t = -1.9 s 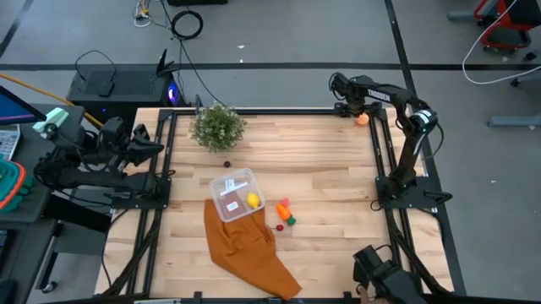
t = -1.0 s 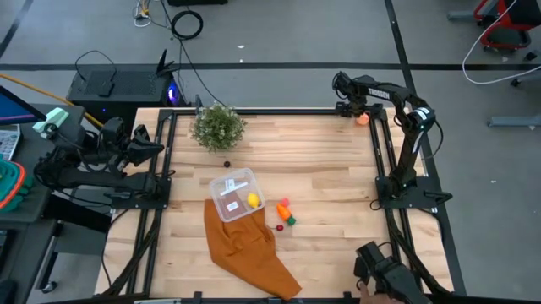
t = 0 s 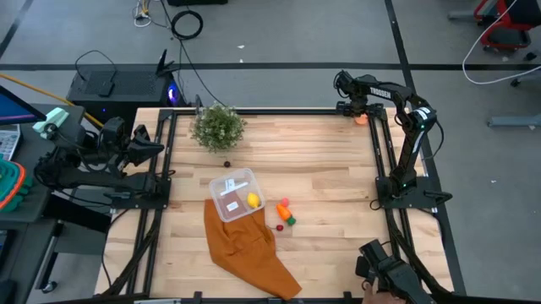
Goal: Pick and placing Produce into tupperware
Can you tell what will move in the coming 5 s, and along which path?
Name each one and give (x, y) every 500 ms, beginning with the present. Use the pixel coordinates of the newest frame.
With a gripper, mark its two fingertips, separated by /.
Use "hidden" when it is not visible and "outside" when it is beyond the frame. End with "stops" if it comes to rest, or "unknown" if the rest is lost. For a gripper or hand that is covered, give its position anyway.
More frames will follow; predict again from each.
toy peach: (361, 118) (360, 118) (359, 118) (358, 118) (358, 118) (358, 119) (357, 118) (356, 119) (354, 119) (341, 117) (322, 118)
robot's right gripper: (354, 117)/(366, 118) (355, 118)/(365, 118) (352, 118)/(361, 118) (352, 118)/(363, 118) (350, 117)/(367, 118) (350, 120)/(365, 121) (348, 116)/(363, 118) (352, 118)/(363, 119) (350, 120)/(360, 121) (336, 121)/(346, 121) (317, 120)/(327, 118)

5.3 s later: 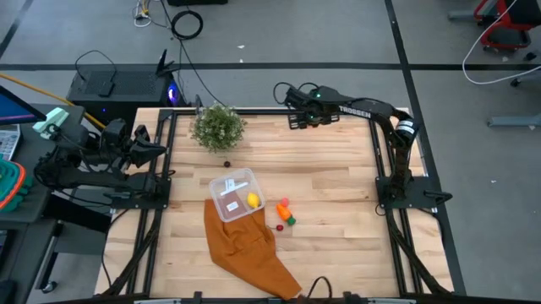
toy peach: (310, 121) hidden hidden hidden hidden (223, 188) (225, 182) (227, 191) (230, 194) (232, 197) (234, 197)
robot's right gripper: (307, 124)/(317, 122) (284, 137)/(295, 134) (258, 154)/(269, 151) (237, 169)/(246, 165) (226, 192)/(234, 187) (219, 191)/(226, 184) (223, 186)/(228, 177) (226, 196)/(230, 186) (231, 201)/(234, 191) stops

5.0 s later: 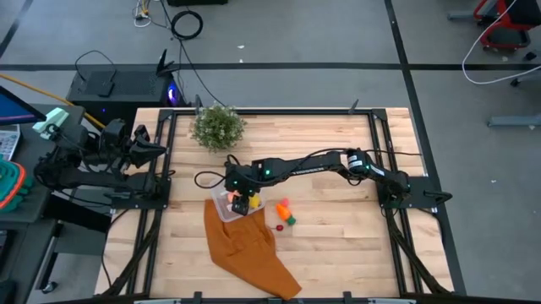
robot's left gripper: (166, 149)/(165, 151) (166, 149)/(165, 151) (166, 149)/(165, 151) (166, 149)/(165, 151) (166, 148)/(165, 150) (182, 148)/(181, 150) (211, 155)/(211, 158) (221, 158)/(221, 160) (226, 163)/(226, 165) (228, 172)/(228, 174) (261, 187)/(261, 191)
robot's right gripper: (233, 202)/(236, 192) (234, 203)/(237, 193) (233, 205)/(237, 192) (233, 197)/(238, 181) (265, 186)/(269, 170) (295, 177)/(298, 160) (320, 172)/(327, 156) (320, 200)/(329, 188) (314, 212)/(322, 200) (313, 210)/(322, 200) (326, 206)/(336, 196)

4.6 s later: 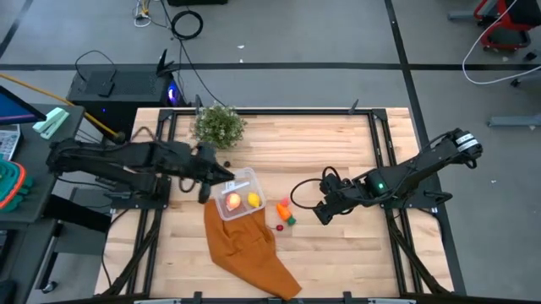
orange toy carrot: (286, 214) (286, 214) (286, 214) (286, 214) (286, 214) (285, 214) (285, 215) (282, 216) (279, 217) (287, 211) (292, 199)
robot's left gripper: (234, 176)/(234, 179) (267, 189)/(267, 192) (280, 207)/(280, 210) (273, 219)/(273, 222) (268, 225)/(268, 228) (263, 221)/(263, 225) (261, 217)/(261, 220) (261, 217)/(261, 220) (261, 217)/(261, 220) (260, 217)/(260, 219) (254, 208)/(254, 210)
robot's right gripper: (313, 209)/(323, 199) (329, 204)/(338, 194) (332, 209)/(340, 196) (314, 219)/(321, 206) (295, 220)/(301, 205) (289, 222)/(295, 209) (282, 226)/(288, 213) (280, 228)/(285, 217) (282, 224)/(284, 221) (291, 219)/(293, 215) (298, 207)/(300, 202)

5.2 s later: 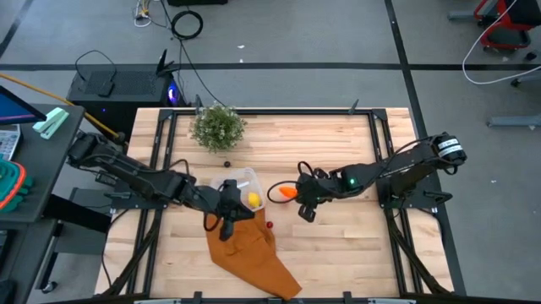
orange toy carrot: (292, 193) (274, 186) (255, 179) (240, 174) (233, 179) (231, 182) (232, 184) stops
robot's left gripper: (255, 214)/(255, 216) (247, 220)/(247, 222) (240, 227)/(240, 228) (229, 231)/(229, 231) (217, 234)/(217, 234) (212, 234)/(212, 235) stops
robot's right gripper: (297, 201)/(299, 196) (290, 192)/(292, 187) (266, 185)/(268, 180) (247, 180)/(248, 174) (238, 186)/(239, 182) (240, 184)/(240, 179) (239, 189)/(240, 184) stops

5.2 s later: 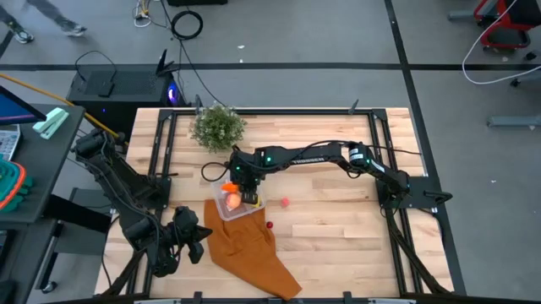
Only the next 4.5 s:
robot's left gripper: (212, 232)/(212, 233) (212, 232)/(212, 233) (212, 232)/(212, 233) (212, 232)/(212, 233) (213, 232)/(214, 233) (225, 227)/(226, 228) (250, 218)/(251, 220) (261, 229)/(262, 232) (261, 230)/(262, 235) (266, 227)/(267, 231)
robot's right gripper: (241, 191)/(241, 186) (245, 193)/(246, 188) (245, 195)/(245, 188) (242, 192)/(243, 183) (267, 177)/(268, 168) (297, 188)/(299, 180) (315, 201)/(318, 194) (316, 196)/(319, 188) stops

